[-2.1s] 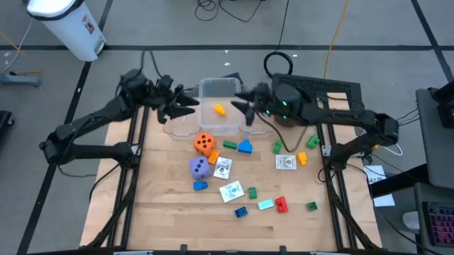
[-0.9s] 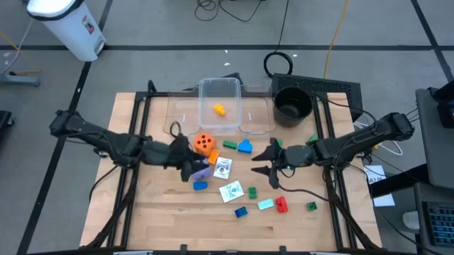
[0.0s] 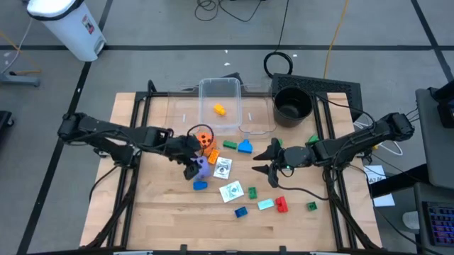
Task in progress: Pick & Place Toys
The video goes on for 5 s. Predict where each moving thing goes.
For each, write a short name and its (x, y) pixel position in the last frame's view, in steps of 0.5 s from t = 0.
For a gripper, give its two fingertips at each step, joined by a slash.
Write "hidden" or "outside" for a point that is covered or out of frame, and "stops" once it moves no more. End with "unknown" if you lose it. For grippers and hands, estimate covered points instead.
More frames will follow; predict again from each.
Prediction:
robot's left gripper: (198, 157)/(202, 166) (200, 154)/(204, 163) (199, 154)/(203, 170) (197, 156)/(201, 172) (197, 157)/(202, 173) (195, 158)/(201, 175) (195, 159)/(200, 175) (197, 155)/(202, 171) (195, 157)/(203, 172) (198, 160)/(204, 176) (199, 160)/(205, 176)

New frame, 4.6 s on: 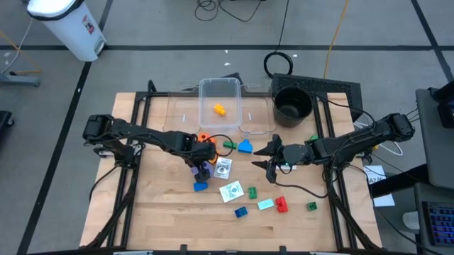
purple foam die: (201, 169) (203, 170) (202, 170) (199, 175) (197, 175) (189, 147) (180, 118) (176, 100) (180, 99) stops
robot's left gripper: (199, 160)/(205, 176) (198, 160)/(205, 175) (199, 165)/(202, 174) (197, 168)/(199, 173) (196, 167)/(197, 172) (186, 140)/(188, 145) (174, 108)/(177, 112) (173, 95)/(177, 98) (179, 95)/(183, 97) stops
robot's right gripper: (252, 162)/(254, 154) (252, 162)/(254, 154) (252, 162)/(254, 154) (252, 162)/(254, 154) (252, 162)/(254, 154) (252, 162)/(254, 154) (252, 162)/(254, 154) (251, 158)/(253, 150) (251, 153)/(253, 145) stops

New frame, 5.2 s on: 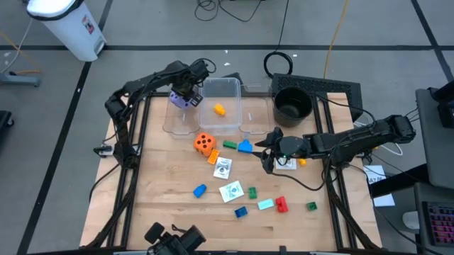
purple foam die: (182, 98) (183, 99) (185, 100) (187, 103) stops
robot's left gripper: (179, 94)/(183, 97) (180, 95)/(184, 98) (179, 94)/(185, 99) (179, 94)/(187, 100) (182, 93)/(189, 99) (202, 63)/(206, 67) (227, 75)/(225, 83) (237, 102)/(234, 110) (238, 130)/(234, 137) (239, 137)/(235, 145) (239, 147)/(235, 155)

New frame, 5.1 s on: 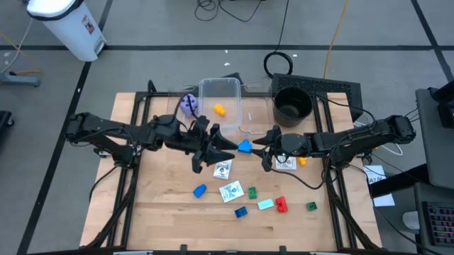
robot's left gripper: (238, 150)/(235, 158) (239, 143)/(237, 151) (232, 137)/(230, 146) (208, 112)/(206, 122) (212, 122)/(209, 129) (209, 134)/(205, 140) (208, 134)/(204, 140) (210, 127)/(207, 133) stops
robot's right gripper: (249, 150)/(252, 142) (249, 149)/(252, 142) (245, 137)/(247, 132) (246, 123)/(249, 118) (253, 111)/(259, 105) (255, 103)/(261, 99) (254, 120)/(258, 115) (281, 158)/(284, 150) (288, 167)/(292, 158) (286, 171)/(291, 157) (286, 170)/(289, 155)

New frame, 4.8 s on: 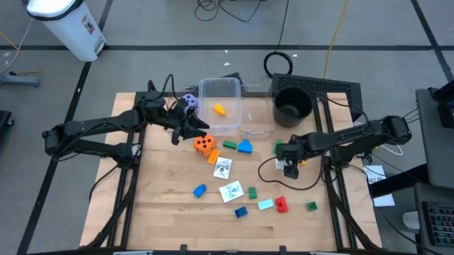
white patterned playing card: (286, 162) (286, 161) (286, 160) (285, 159) (284, 159) (282, 158) (278, 156) (264, 139) (250, 111) (235, 83) hidden
robot's left gripper: (210, 128)/(207, 134) (210, 128)/(207, 134) (208, 133)/(206, 138) (208, 133)/(206, 138) (208, 133)/(206, 138) (208, 132)/(206, 138) (209, 132)/(206, 138) (210, 127)/(207, 134) (210, 124)/(208, 131) (211, 117)/(209, 124) (212, 117)/(212, 122)
robot's right gripper: (286, 168)/(289, 153) (286, 170)/(289, 155) (285, 167)/(289, 152) (284, 167)/(287, 155) (283, 167)/(288, 155) (283, 165)/(288, 154) (275, 163)/(282, 154) (257, 156)/(262, 146) (248, 117)/(257, 106) (229, 90)/(241, 78) (233, 76)/(246, 68)

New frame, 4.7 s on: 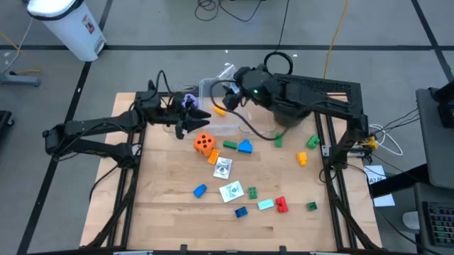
white patterned playing card: (228, 74) hidden hidden (254, 86) (260, 88) (260, 92) (260, 95) (262, 97) (267, 98) (262, 97) (259, 100)
robot's left gripper: (211, 116)/(210, 122) (213, 117)/(212, 123) (196, 96)/(196, 104) (185, 97)/(184, 104) (185, 99)/(184, 106) (185, 98)/(185, 105) (185, 96)/(185, 103) stops
robot's right gripper: (226, 85)/(238, 74) (238, 72)/(251, 64) (244, 74)/(258, 71) (246, 87)/(258, 85) (253, 88)/(265, 86) (251, 96)/(263, 94) (252, 99)/(264, 96) (255, 99)/(267, 97) (262, 101)/(274, 97) (252, 97)/(264, 95) (251, 100)/(263, 98)

